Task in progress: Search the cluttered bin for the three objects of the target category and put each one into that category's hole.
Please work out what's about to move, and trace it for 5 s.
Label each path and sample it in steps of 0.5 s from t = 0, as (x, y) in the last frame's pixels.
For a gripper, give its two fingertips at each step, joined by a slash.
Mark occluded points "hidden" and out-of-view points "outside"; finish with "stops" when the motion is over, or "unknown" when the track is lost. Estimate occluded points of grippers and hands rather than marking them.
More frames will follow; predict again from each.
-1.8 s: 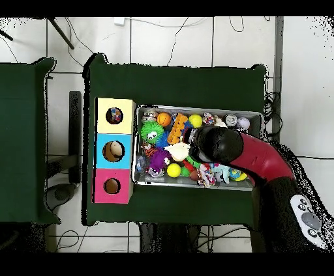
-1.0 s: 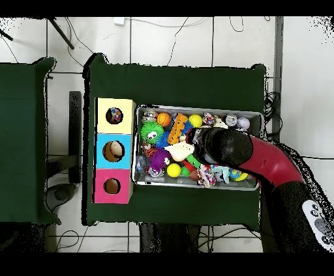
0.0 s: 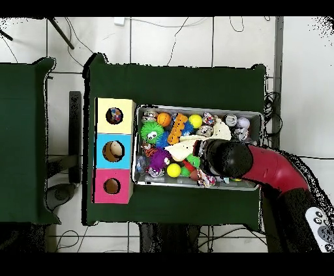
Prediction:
gripper: (200, 146)/(211, 148) (208, 151)/(218, 154) (210, 152)/(220, 155) (208, 153)/(218, 156) (204, 161)/(214, 162) (200, 165)/(210, 166) (196, 171)/(206, 172) (196, 173)/(205, 174) (198, 171)/(208, 172) (200, 167)/(210, 168) (199, 168)/(209, 168)

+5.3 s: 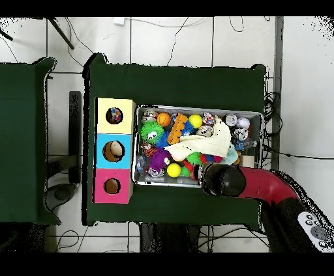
gripper: (198, 169)/(208, 169) (197, 171)/(208, 171) (198, 171)/(208, 170) (200, 168)/(211, 168) (205, 163)/(216, 163) (207, 165)/(217, 165) (207, 165)/(217, 165) (207, 168)/(217, 167) (206, 171)/(216, 170) (203, 173)/(213, 173) (199, 176)/(208, 176)

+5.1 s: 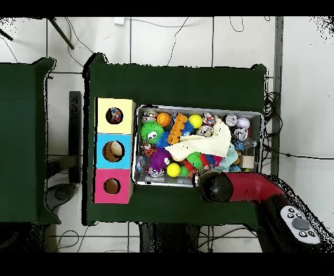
gripper: (198, 177)/(208, 176) (197, 177)/(206, 176) (201, 176)/(202, 176) (202, 176)/(202, 176) (203, 172)/(203, 172) (200, 168)/(200, 168) (189, 155)/(189, 155) (173, 140)/(173, 140) (153, 125)/(153, 125) (137, 113)/(137, 113) (130, 109)/(130, 109)

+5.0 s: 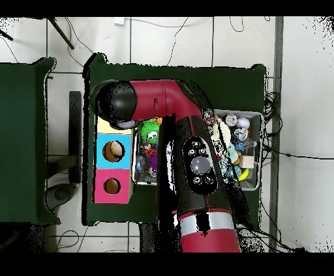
gripper: (130, 108)/(130, 108) (130, 107)/(130, 107) (125, 108)/(125, 108) (124, 109)/(124, 109) (128, 107)/(128, 107) (125, 110)/(125, 110) (124, 116)/(124, 116) (122, 119)/(122, 119) (116, 120)/(116, 120) (116, 118)/(116, 118) (114, 116)/(115, 116)

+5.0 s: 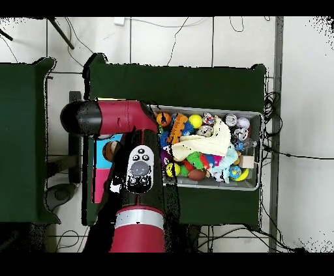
gripper: (115, 117)/(115, 117) (113, 115)/(113, 115) (112, 113)/(112, 113) (113, 113)/(113, 113) (114, 113)/(116, 113) (113, 113)/(121, 113) (113, 113)/(121, 113) (113, 113)/(121, 113) (117, 112)/(117, 112) (117, 112)/(118, 112) (113, 113)/(121, 113)

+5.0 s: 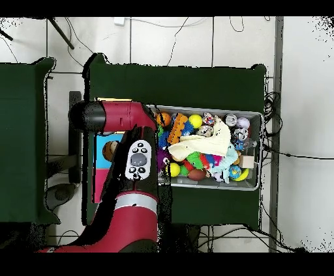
gripper: (113, 113)/(121, 113) (113, 113)/(121, 114) (112, 113)/(120, 113) (110, 113)/(119, 113) (109, 114)/(119, 114) (110, 115)/(119, 115) (112, 109)/(123, 110) (110, 98)/(122, 99) (140, 88)/(152, 91) (162, 89)/(173, 93) (172, 98)/(183, 102)

